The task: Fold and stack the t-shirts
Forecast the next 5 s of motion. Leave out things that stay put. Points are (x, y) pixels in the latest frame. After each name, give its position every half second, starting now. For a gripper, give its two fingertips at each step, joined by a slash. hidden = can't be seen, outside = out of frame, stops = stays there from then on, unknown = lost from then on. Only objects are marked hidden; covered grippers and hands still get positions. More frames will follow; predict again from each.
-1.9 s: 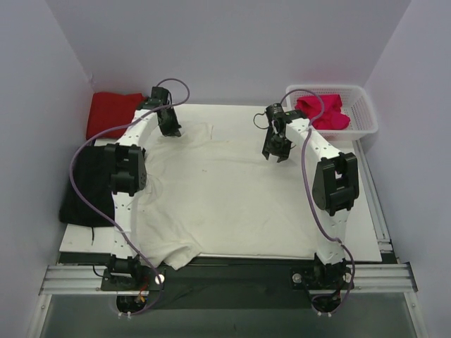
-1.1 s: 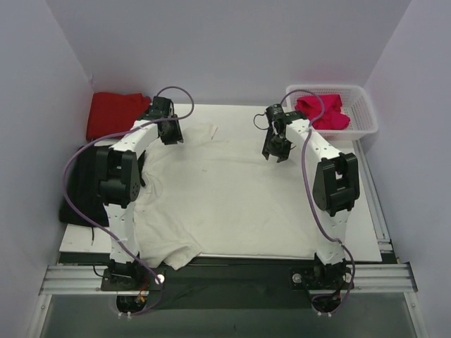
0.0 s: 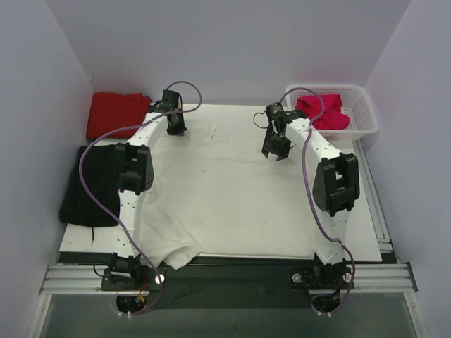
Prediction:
robot's left gripper: (183, 135)/(183, 135) (181, 141)/(181, 141) (179, 140)/(179, 140) (172, 193)/(181, 192) (166, 184)/(177, 182) (178, 173)/(188, 170) (185, 173)/(185, 173) (195, 171)/(196, 171) (179, 200)/(190, 199) (169, 185)/(179, 182) (165, 186)/(173, 181)
robot's right gripper: (268, 157)/(277, 159) (268, 158)/(277, 161) (270, 161)/(279, 164) (270, 164)/(280, 166) (267, 165)/(276, 167) (268, 169)/(277, 171) (268, 169)/(277, 171) (269, 171)/(278, 173) (269, 170)/(279, 172) (230, 161)/(240, 160) (201, 173)/(211, 171)

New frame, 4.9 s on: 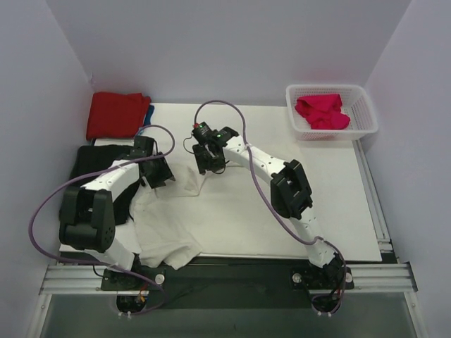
robot's left gripper: (165, 184)/(174, 179) (164, 191)/(172, 185) (165, 191)/(172, 185) (166, 191)/(172, 185) (174, 186)/(180, 181) (194, 177)/(201, 174) (199, 174)/(207, 173) (199, 179)/(207, 178) (204, 180)/(208, 180) (205, 181)/(205, 181) (195, 154)/(195, 154)
robot's right gripper: (204, 173)/(213, 171) (188, 175)/(199, 172) (189, 181)/(197, 178) (207, 181)/(209, 180) (217, 188)/(222, 187) (228, 196)/(238, 194) (251, 188)/(261, 188) (256, 189)/(266, 189) (257, 189)/(267, 189) (258, 189)/(268, 189) (273, 179)/(282, 181)

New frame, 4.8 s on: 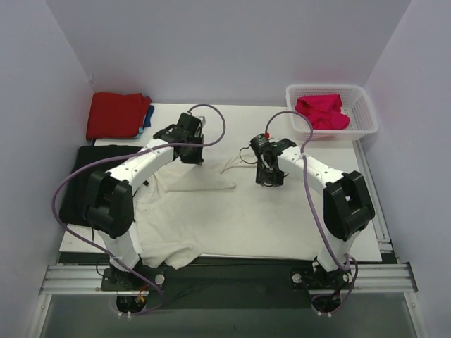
robot's left gripper: (201, 163)/(201, 163) (178, 144)/(178, 144) (154, 142)/(154, 142) (149, 158)/(149, 158) (148, 167)/(148, 167) (145, 171)/(145, 171) (143, 182)/(143, 182) (141, 187)/(141, 187) (137, 188)/(137, 188) (140, 163)/(140, 163) (156, 124)/(156, 124)
robot's right gripper: (264, 184)/(274, 185) (290, 161)/(299, 164) (295, 151)/(304, 155) (287, 145)/(296, 147) (284, 144)/(293, 146) (281, 148)/(290, 150) (277, 149)/(286, 151) (273, 145)/(282, 147) (276, 146)/(277, 147) (286, 145)/(287, 145) (305, 132)/(306, 133)

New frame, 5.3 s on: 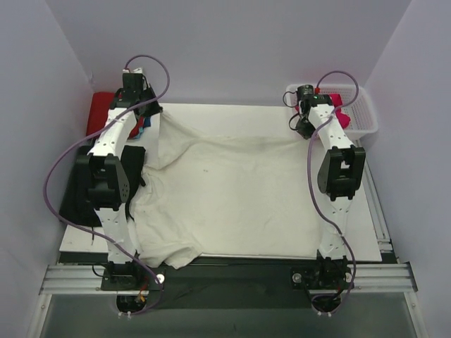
white t-shirt: (223, 195) (222, 192) (222, 197) (221, 203) (221, 210) (221, 211) (221, 212) (221, 212) (221, 212) (221, 209) (221, 200)
robot's left gripper: (161, 110)/(161, 110) (169, 91)/(169, 91) (160, 107)/(160, 107) (153, 127)/(153, 127) (148, 167)/(148, 167) (149, 198)/(149, 198) (140, 207)/(149, 202) (152, 180)/(161, 175) (161, 178)/(169, 175) (162, 175)/(169, 172) (168, 158)/(174, 156)
robot's right gripper: (306, 138)/(308, 138) (307, 142)/(308, 143) (310, 146)/(311, 147) (312, 166)/(313, 166) (306, 188)/(308, 189) (304, 195)/(306, 196) (298, 200)/(309, 204) (292, 177)/(303, 181) (289, 181)/(299, 184) (288, 173)/(297, 177) (288, 160)/(297, 163)

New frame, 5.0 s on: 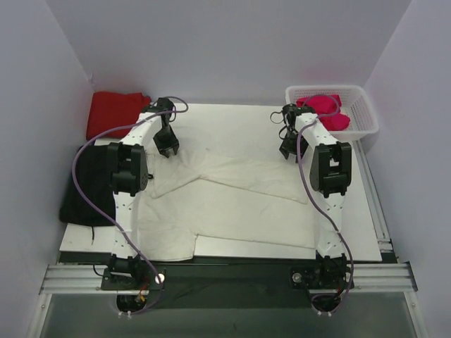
white t-shirt: (221, 199) (219, 194) (219, 194) (220, 193) (223, 192) (227, 191) stops
robot's left gripper: (168, 157)/(175, 155) (172, 148)/(178, 145) (171, 143)/(178, 141) (171, 158)/(178, 155) (172, 155)/(179, 152) (185, 148)/(192, 146) (188, 154)/(195, 152) (191, 156)/(191, 156) (190, 160)/(190, 160) (191, 167)/(191, 167) (192, 191)/(198, 190)
robot's right gripper: (288, 159)/(297, 162) (288, 154)/(297, 157) (290, 152)/(300, 155) (285, 184)/(295, 187) (294, 174)/(303, 177) (293, 162)/(302, 165) (292, 158)/(301, 162) (292, 157)/(302, 160) (293, 159)/(303, 162) (296, 162)/(306, 165) (298, 166)/(307, 169)

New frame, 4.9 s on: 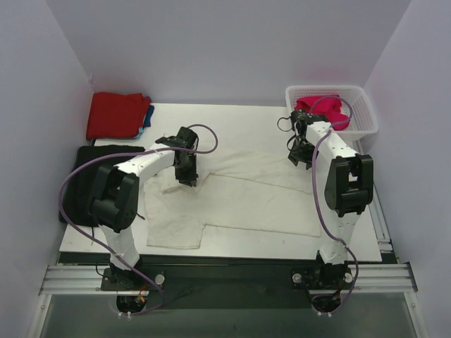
robot's left gripper: (193, 185)/(195, 185) (188, 187)/(198, 186) (168, 181)/(177, 179) (158, 189)/(168, 186) (151, 188)/(161, 187) (155, 185)/(165, 183) (147, 215)/(156, 211) (144, 234)/(151, 230) (144, 241)/(150, 237) (145, 241)/(151, 236) (149, 238)/(149, 238)
robot's right gripper: (298, 165)/(307, 168) (295, 167)/(305, 170) (287, 180)/(297, 182) (293, 184)/(301, 187) (296, 185)/(305, 188) (304, 180)/(314, 183) (282, 195)/(292, 196) (275, 199)/(286, 200) (271, 200)/(282, 201) (268, 195)/(278, 195) (270, 196)/(281, 196)

